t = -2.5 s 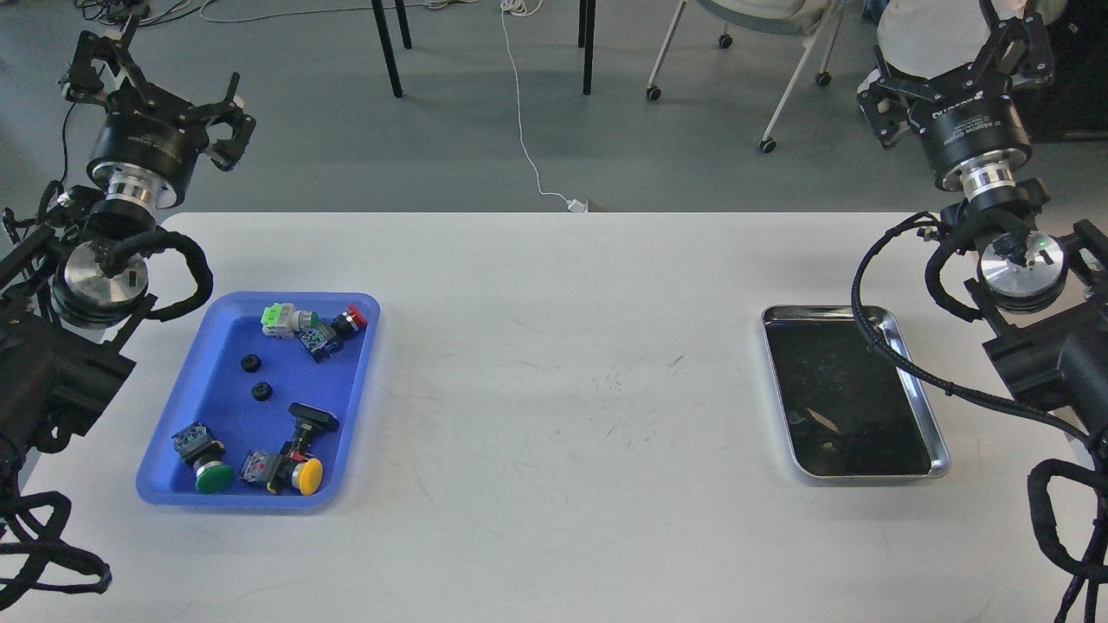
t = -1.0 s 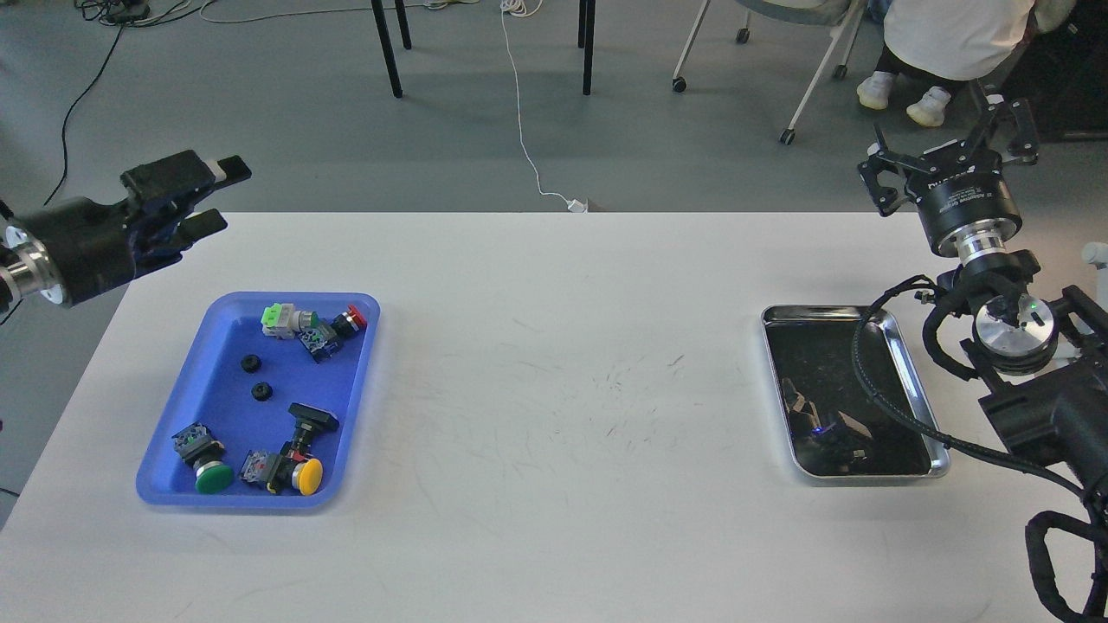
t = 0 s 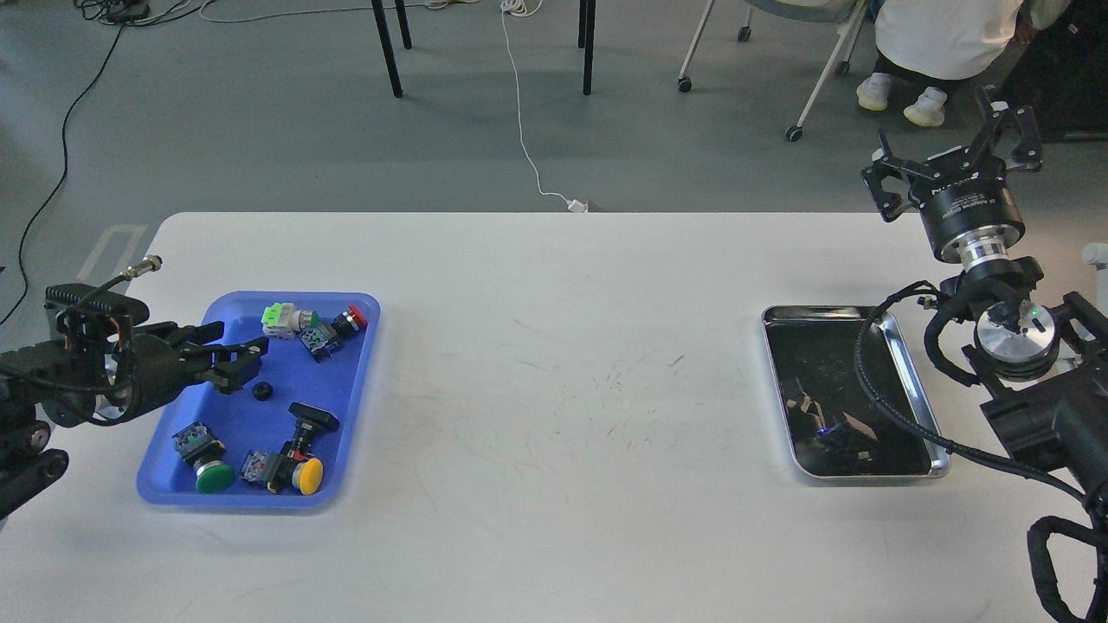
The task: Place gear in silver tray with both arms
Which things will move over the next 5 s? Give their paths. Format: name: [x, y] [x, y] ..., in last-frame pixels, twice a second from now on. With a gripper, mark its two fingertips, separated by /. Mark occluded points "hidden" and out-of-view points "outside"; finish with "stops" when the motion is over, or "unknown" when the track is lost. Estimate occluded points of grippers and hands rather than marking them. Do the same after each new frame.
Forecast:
small black gear: [251, 362] [251, 362] [251, 362] [251, 362] hidden hidden hidden hidden hidden [641, 424] [641, 424]
robot's left gripper: [265, 337]/[233, 328] [275, 366]/[243, 358] [271, 358]/[224, 348] [278, 361]/[238, 352] [277, 359]/[263, 356] [267, 314]/[256, 311] [436, 190]/[426, 185] [700, 360]/[691, 350] [664, 424]/[655, 413] [674, 429]/[647, 395] [678, 238]/[639, 242]
robot's right gripper: [978, 90]/[887, 126] [978, 92]/[887, 127] [979, 92]/[888, 127] [979, 92]/[887, 128] [979, 92]/[888, 128] [984, 84]/[891, 120] [1010, 57]/[909, 100] [1104, 25]/[989, 75] outside/[991, 8] outside/[971, 19] outside

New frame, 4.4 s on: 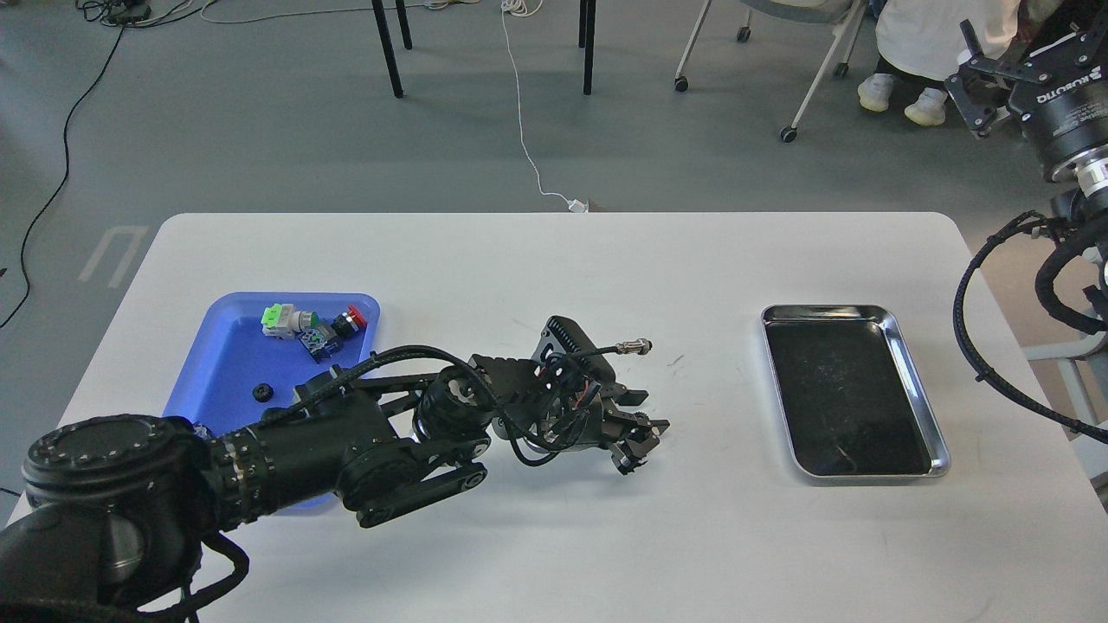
small black gear: [641, 424] [641, 424] [641, 424] [641, 424] [641, 424] [641, 424] [641, 424] [641, 424] [641, 424] [643, 425] [679, 365]
robot's left gripper: [673, 430]/[646, 396] [699, 276]/[661, 270] [438, 40]/[463, 115] [306, 40]/[364, 108] [254, 43]/[323, 106] [226, 36]/[297, 100] [222, 34]/[293, 99] [195, 29]/[269, 94] [190, 28]/[264, 94] [171, 24]/[249, 88] [162, 33]/[240, 97]
robot's right gripper: outside/[971, 19] outside outside [715, 37]/[735, 108] [562, 254]/[621, 261] [617, 402]/[662, 374] [611, 421]/[638, 399] [618, 428]/[641, 407] [627, 435]/[648, 414] [638, 431]/[647, 422] [697, 348]/[704, 338]

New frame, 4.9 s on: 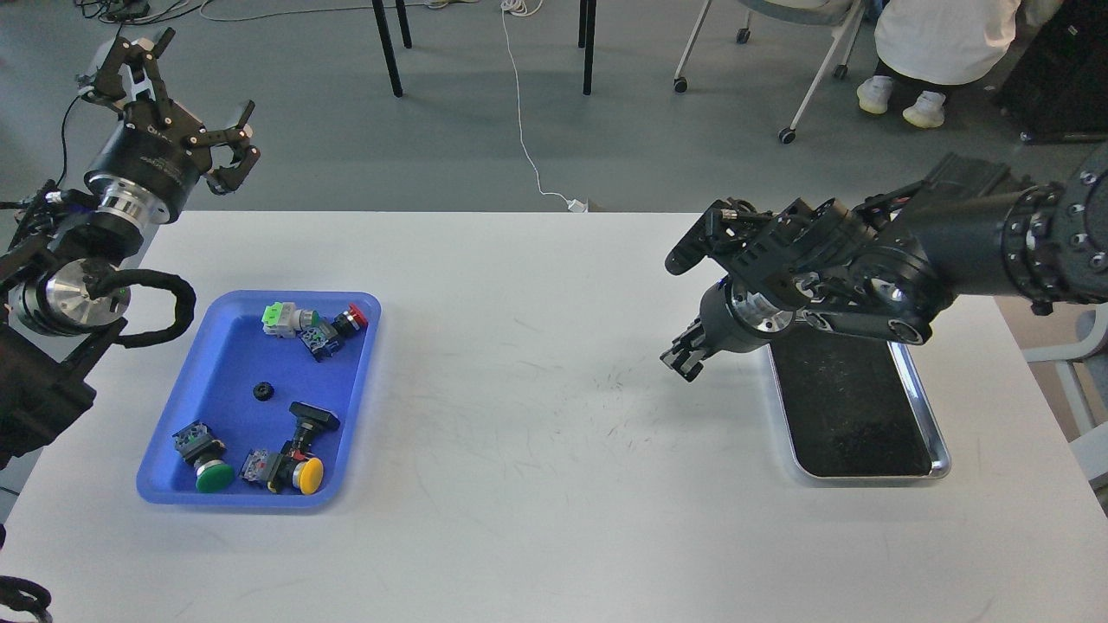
small black gear: [679, 365] hidden hidden [876, 422] stops
robot's left gripper: [165, 33]/[243, 97] [162, 33]/[239, 97] [178, 38]/[254, 101] [185, 37]/[261, 101] [186, 18]/[263, 84] outside/[313, 77] [338, 221]/[294, 232] [318, 358]/[274, 329] [303, 384]/[270, 365] [285, 385]/[256, 369] [273, 387]/[256, 378]
robot's right gripper: [671, 365]/[678, 355] [836, 366]/[845, 356] [879, 423]/[891, 412] [854, 435]/[883, 407] [737, 199]/[789, 202] outside/[770, 10] outside/[807, 39] [895, 94]/[812, 145] [896, 87]/[811, 139] stops

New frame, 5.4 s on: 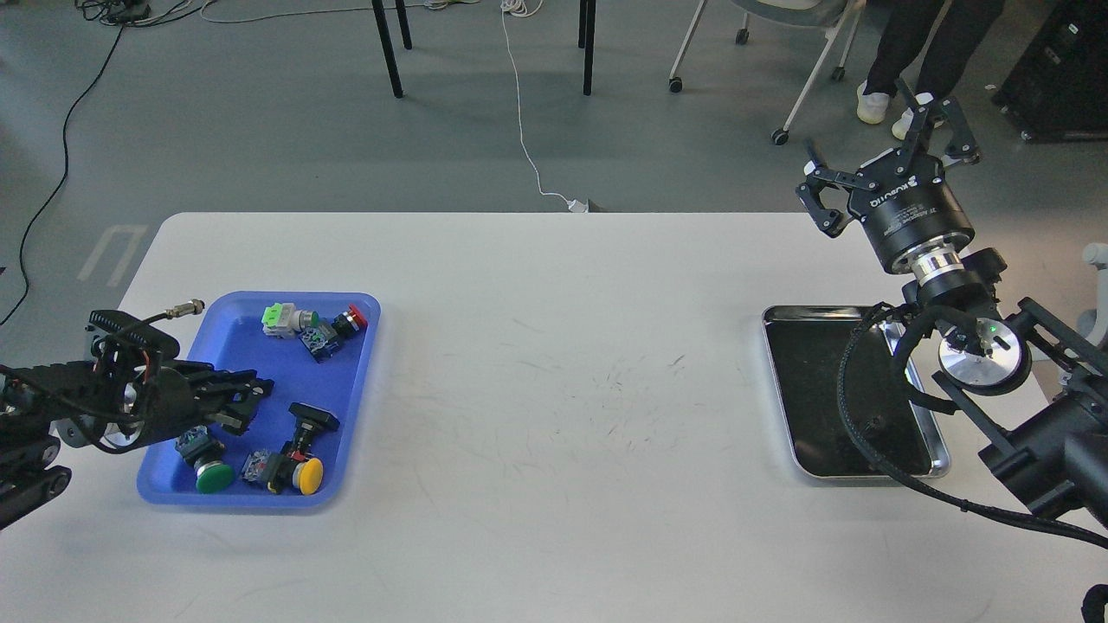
small black gear: [261, 391] hidden hidden hidden hidden [646, 445] [646, 445] [646, 445] [646, 445] hidden hidden
robot's left gripper: [270, 385]/[259, 379] [389, 308]/[378, 301] [590, 360]/[580, 350] [647, 414]/[638, 403] [662, 446]/[639, 416] [664, 372]/[626, 341] [441, 40]/[440, 109] outside/[278, 66] [160, 39]/[236, 107] [148, 43]/[225, 110] [120, 34]/[201, 103]
robot's right gripper: [900, 82]/[814, 135] [1009, 7]/[907, 75] outside/[927, 68] outside/[832, 38] outside/[822, 41] outside/[849, 26] outside [595, 99]/[635, 146] [564, 372]/[610, 342] [620, 435]/[649, 406] [621, 462]/[647, 433]

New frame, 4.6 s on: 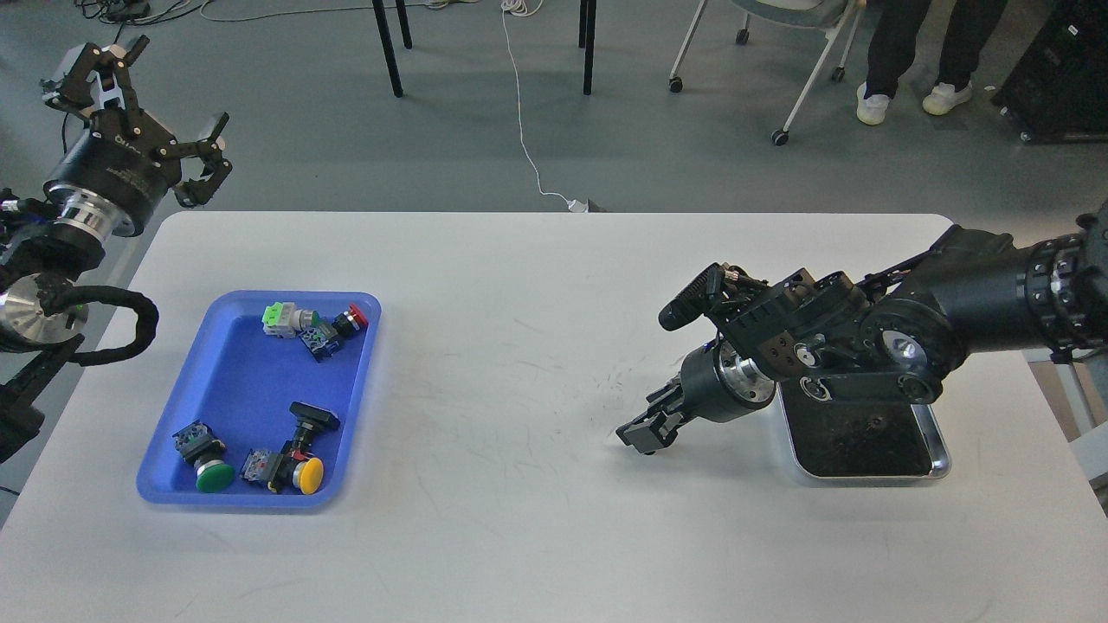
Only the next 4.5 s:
robot's left gripper: [138, 40]/[216, 108] [120, 34]/[201, 103] [121, 42]/[200, 110] [112, 43]/[192, 111] [107, 38]/[187, 108] [112, 40]/[192, 109] [113, 42]/[192, 111] [137, 40]/[216, 110] [182, 53]/[259, 110] [225, 49]/[300, 104]
robot's right gripper: [627, 438]/[655, 409] [621, 467]/[647, 437] [635, 470]/[651, 453] [634, 454]/[643, 443] [764, 363]/[775, 354] [859, 369]/[874, 359] [832, 378]/[866, 356] [778, 92]/[831, 107] outside outside

